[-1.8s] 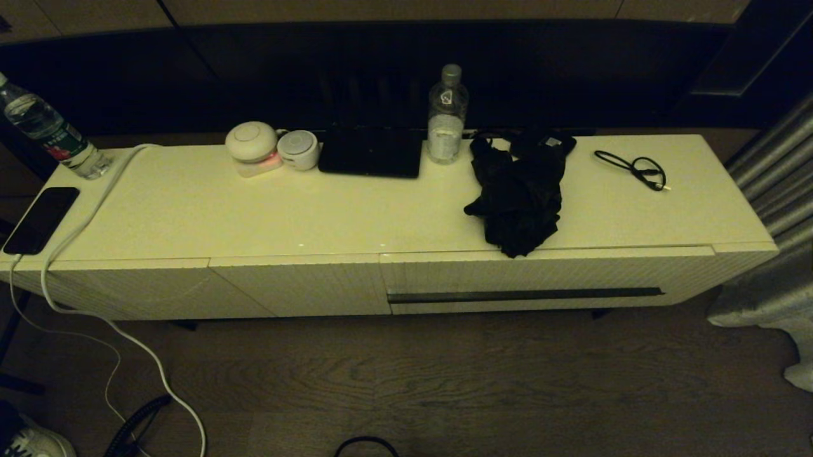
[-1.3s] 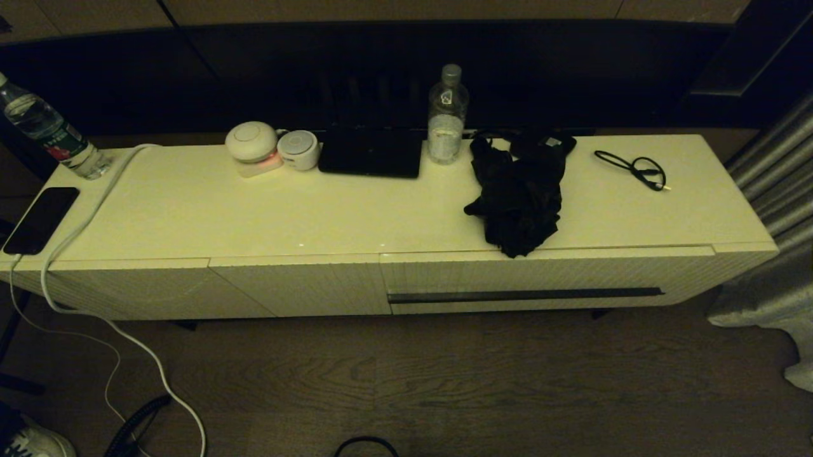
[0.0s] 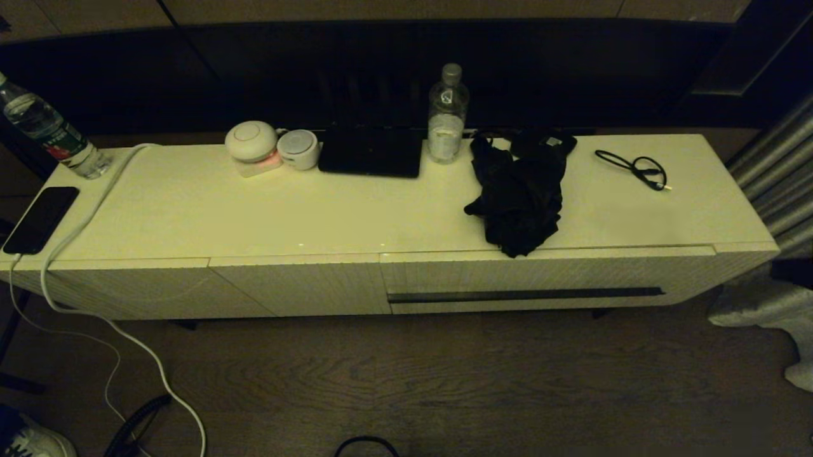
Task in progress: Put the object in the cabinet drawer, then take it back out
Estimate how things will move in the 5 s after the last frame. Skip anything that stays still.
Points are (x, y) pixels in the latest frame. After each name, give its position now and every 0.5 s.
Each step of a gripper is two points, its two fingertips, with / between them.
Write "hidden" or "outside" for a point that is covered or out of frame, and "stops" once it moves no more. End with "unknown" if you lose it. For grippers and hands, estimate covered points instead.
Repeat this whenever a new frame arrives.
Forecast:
robot's right gripper: (776, 272)/(777, 271) (598, 298)/(599, 296) (580, 325)/(580, 324) (565, 332)/(565, 330) (564, 346)/(564, 345) (570, 356)/(567, 330) (571, 367)/(564, 320) (572, 367)/(564, 314) (566, 358)/(558, 304) (558, 353)/(552, 301) (553, 343)/(549, 293)

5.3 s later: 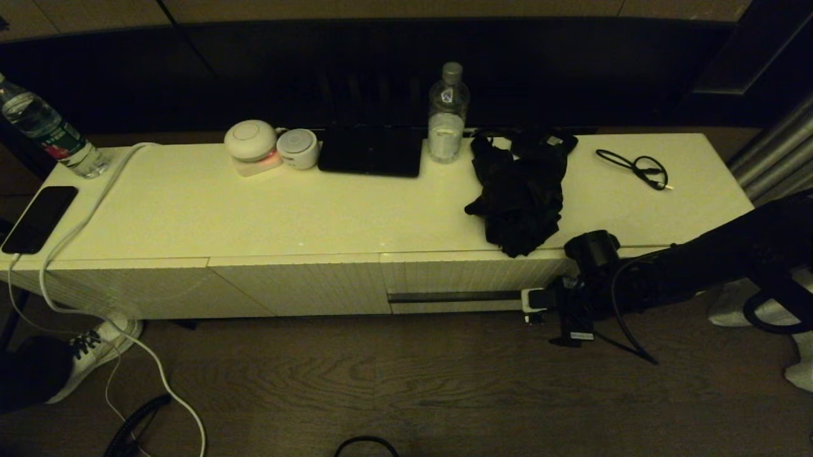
white drawer with dark handle: (530, 236) (530, 237) (530, 238) (534, 256) (537, 266) (539, 271) (540, 274) (540, 274) (540, 275) stops
robot's right gripper: (551, 340)/(548, 291) (547, 340)/(544, 292) (554, 351)/(550, 302) (564, 375)/(558, 322) (576, 409)/(568, 349) (590, 428)/(583, 361) (631, 416)/(625, 373) (632, 350)/(632, 348) (592, 304)/(592, 303) (579, 296)/(579, 294) (576, 295)/(576, 294)

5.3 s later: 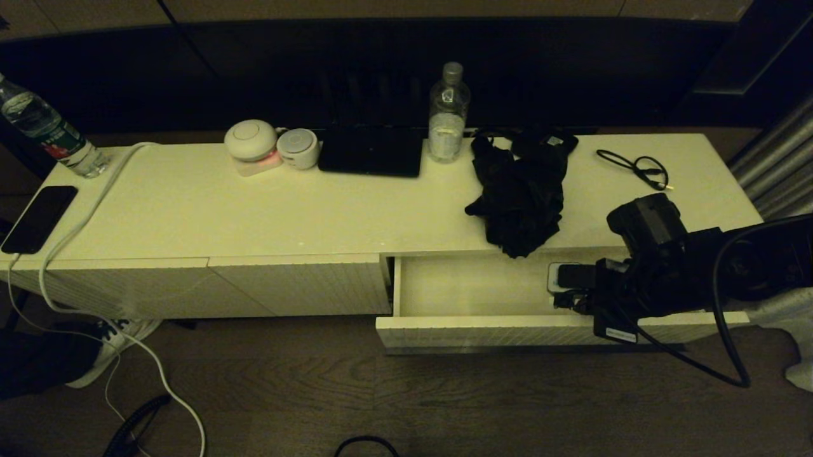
white drawer with dark handle: (541, 283) (546, 297) (550, 314) (551, 321) stops
robot's right gripper: (583, 316)/(583, 315) (594, 343)/(594, 342) (602, 368)/(602, 367) (613, 382)/(613, 381) (633, 352)/(633, 351) (657, 271)/(658, 270) (587, 207)/(588, 207) (536, 209)/(567, 215) (524, 221)/(579, 226) (507, 213)/(566, 214) (496, 213)/(555, 212)

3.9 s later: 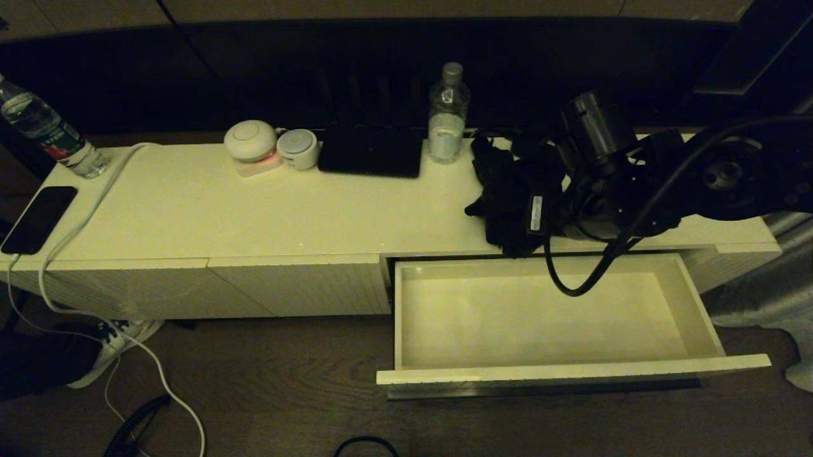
black folding umbrella: (516, 201) (516, 201) (516, 201) (516, 201) (515, 201) (515, 201) (515, 203) (516, 209) (534, 216) (576, 232) (597, 260)
robot's right gripper: (525, 218)/(576, 225) (510, 213)/(569, 215) (496, 213)/(556, 212) (503, 220)/(561, 211) (499, 224)/(555, 216) (485, 231)/(541, 223) (497, 238)/(527, 234) (502, 248)/(524, 243) (532, 252)/(552, 240) (606, 259)/(615, 246) (633, 292)/(641, 278)

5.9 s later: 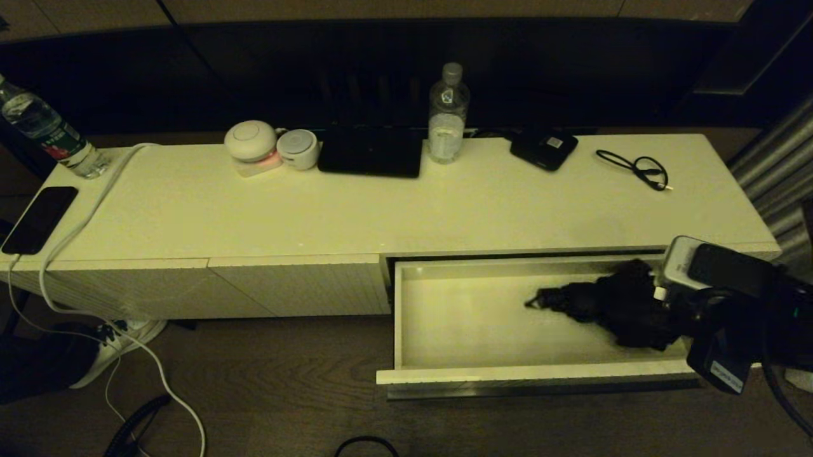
black folding umbrella: (622, 305) (622, 307) (622, 307) (622, 307) (622, 307) (622, 307) (622, 307) (622, 307) (622, 307) (619, 297) (616, 287)
white drawer with dark handle: (551, 324) (551, 324) (551, 324) (551, 324) (551, 324) (551, 324) (551, 324) (551, 324) (551, 324) (549, 314) (547, 304)
robot's right gripper: (643, 316)/(644, 315) (638, 305)/(638, 303) (652, 366)/(653, 364) (676, 444)/(676, 442) outside outside (665, 454)/(665, 452) (619, 430)/(619, 428) (599, 401)/(600, 399) (590, 385)/(590, 384) (582, 362)/(583, 361)

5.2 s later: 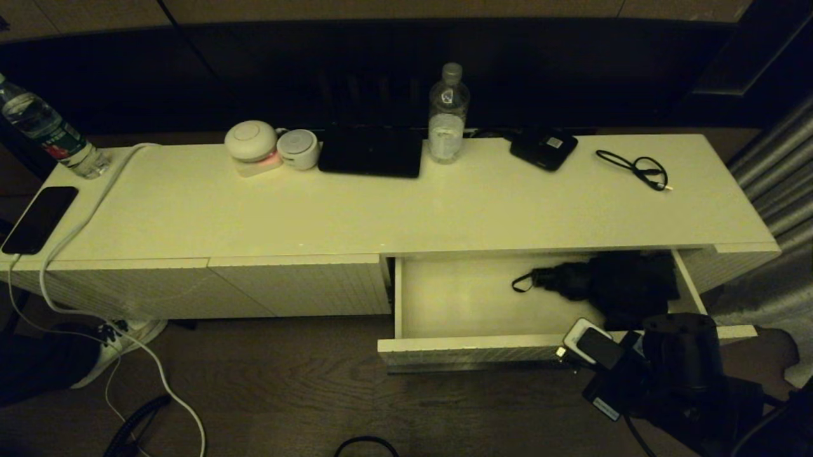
black folding umbrella: (615, 283) (611, 273) (607, 263) (603, 253) (599, 243) (597, 235) (595, 229) stops
white drawer with dark handle: (546, 300) (544, 289) (541, 279) (538, 268) (535, 257) (533, 250) (531, 244) stops
robot's right gripper: (581, 353)/(582, 352) (578, 339)/(579, 338) (573, 326)/(574, 325) (569, 307)/(570, 307) (561, 297)/(562, 296) (555, 285)/(556, 284) (550, 275)/(552, 275) (546, 271)/(547, 271) (545, 272)/(546, 272) (543, 277)/(544, 277) (538, 274)/(539, 274)

